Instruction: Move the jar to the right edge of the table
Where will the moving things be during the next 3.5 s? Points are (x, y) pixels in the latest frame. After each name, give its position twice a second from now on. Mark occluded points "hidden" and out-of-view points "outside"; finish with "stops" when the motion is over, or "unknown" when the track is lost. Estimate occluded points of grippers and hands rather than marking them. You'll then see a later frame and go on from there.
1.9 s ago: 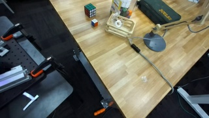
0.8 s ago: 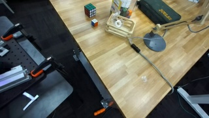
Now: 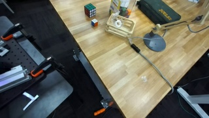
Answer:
clear plastic jar of colorful blocks: (122, 6) (115, 3) hidden hidden (90, 0) (83, 1) (78, 1) (78, 2)

